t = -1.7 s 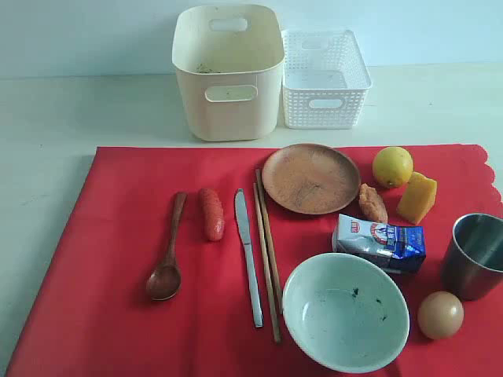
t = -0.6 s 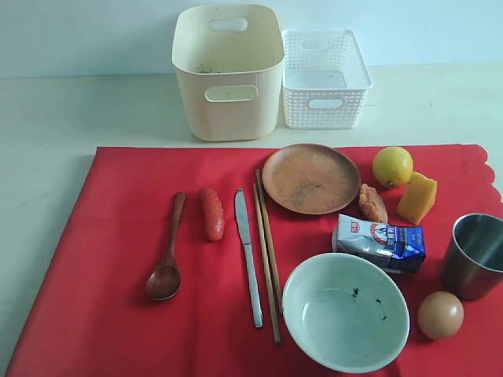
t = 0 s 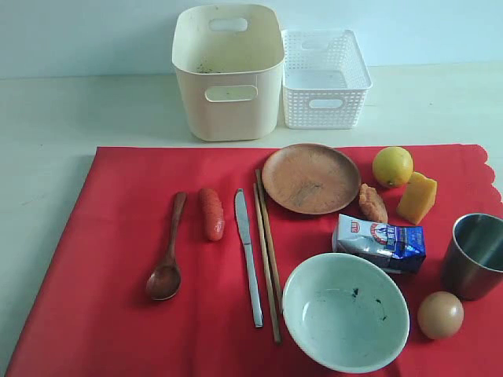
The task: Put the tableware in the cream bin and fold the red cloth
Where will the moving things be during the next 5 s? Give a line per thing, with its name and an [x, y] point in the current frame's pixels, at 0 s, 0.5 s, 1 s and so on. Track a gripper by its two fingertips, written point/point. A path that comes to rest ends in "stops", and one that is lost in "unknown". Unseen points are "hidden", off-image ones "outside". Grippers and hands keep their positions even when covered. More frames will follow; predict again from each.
yellow lemon: [393, 167] [393, 167] [393, 167] [393, 167] [393, 167] [395, 157] [396, 105] [390, 63] [358, 52] [325, 67] [318, 76]
robot's right gripper: outside outside outside outside [377, 148]/[425, 149] [371, 167]/[410, 165] [374, 129]/[415, 128] [374, 51]/[414, 60] [337, 32]/[373, 41] [307, 66]/[340, 72] [305, 65]/[340, 71]

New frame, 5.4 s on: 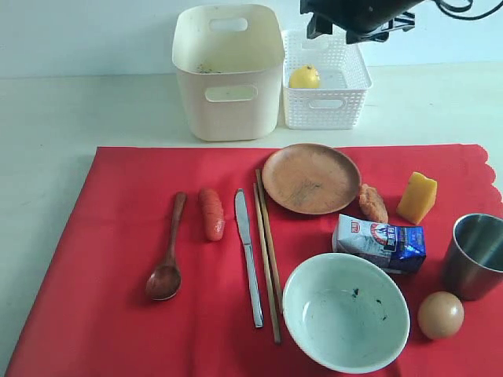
yellow lemon: [304, 80] [319, 80] [330, 80] [325, 82] stops
yellow cheese wedge: [417, 198] [417, 198] [417, 198] [417, 198] [414, 199] [409, 198] [408, 171] [398, 97] [374, 32] [340, 41] [326, 68]
robot's right gripper: [309, 33]/[347, 39] [375, 54]/[384, 53] [428, 151]/[429, 150] [396, 187]/[447, 183] [385, 206]/[431, 200] [387, 205]/[427, 200] [388, 180]/[430, 175] [378, 97]/[421, 93] [358, 21]/[398, 19] [325, 38]/[360, 37] [311, 62]/[344, 60]

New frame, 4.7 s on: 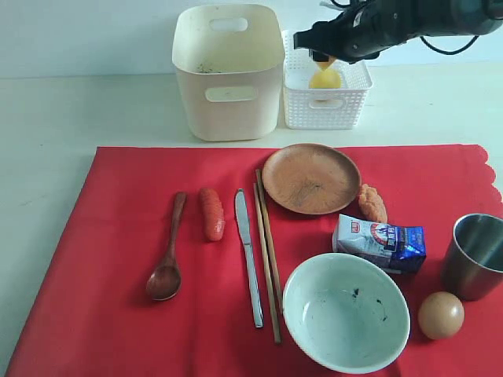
yellow cheese wedge: [325, 53] [327, 77] [328, 96] stops
fried chicken piece: [373, 204] [373, 204] [373, 204] [373, 204] [373, 204] [373, 204] [373, 204] [376, 207] [378, 201] [379, 150] [376, 86]
robot's right gripper: [313, 50]/[347, 49] [311, 61]/[344, 60] [307, 66]/[350, 65] [327, 36]/[377, 31] [368, 103]/[427, 98] [345, 179]/[397, 175] [344, 207]/[393, 202] [356, 212]/[385, 207] [357, 209]/[384, 205] [359, 149]/[388, 144] [357, 76]/[387, 74]

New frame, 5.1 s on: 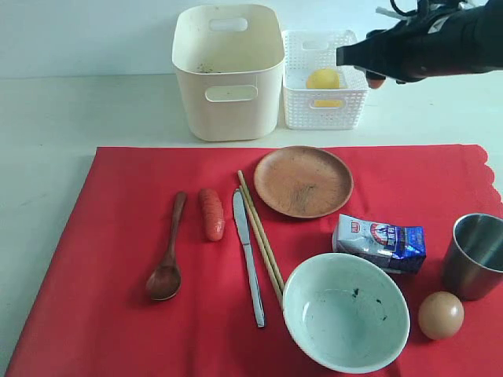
fried chicken piece: [375, 73] [349, 68] [324, 64] [319, 103] stops
robot's right gripper: [355, 64]/[384, 62] [326, 48]/[352, 47] [310, 54]/[334, 55] [303, 56]/[339, 58] [302, 48]/[339, 50] [337, 49]/[340, 49] [378, 121]/[378, 121] [421, 208]/[422, 208] [455, 295]/[480, 291] [440, 302]/[488, 293] [414, 310]/[475, 302]

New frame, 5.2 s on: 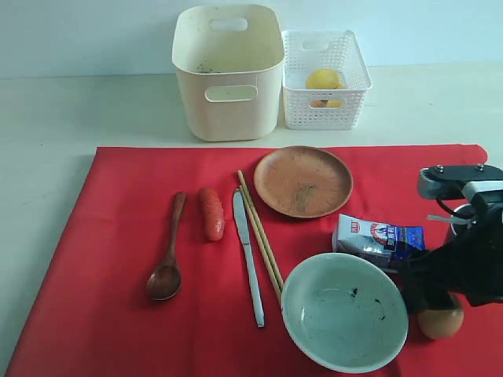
brown egg: [440, 315] [440, 315] [435, 313] [429, 241] [379, 125] [329, 66] [315, 67] [316, 90] [317, 102] [317, 102] hidden
robot's right gripper: [409, 306]/[470, 299] [410, 318]/[468, 312] [413, 316]/[459, 312] [412, 263]/[460, 262] [363, 104]/[407, 106] [308, 56]/[343, 58] [301, 72]/[332, 71] [297, 68]/[336, 67] [306, 41]/[352, 38] [309, 72]/[312, 72] [218, 174]/[218, 174]

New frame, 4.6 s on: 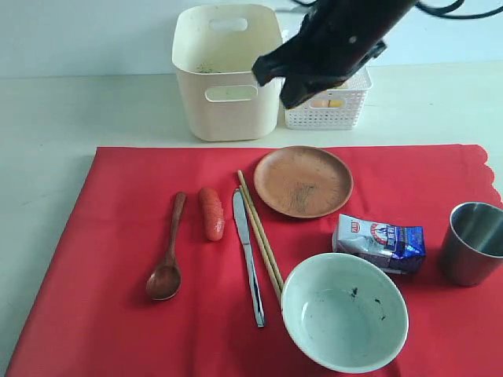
red sausage: [211, 214] [211, 214] [211, 214] [221, 196] [244, 152] [267, 107] [293, 69] [324, 41] [321, 52] [312, 86] [299, 86]
robot's right gripper: [289, 99]/[289, 99] [202, 191]/[206, 188] [189, 217]/[219, 197] [197, 230]/[221, 213] [200, 212]/[220, 198] [235, 122]/[257, 112] [287, 62]/[309, 55] [321, 35]/[343, 30] [313, 55]/[333, 53] [305, 55]/[340, 53] [314, 34]/[355, 32]

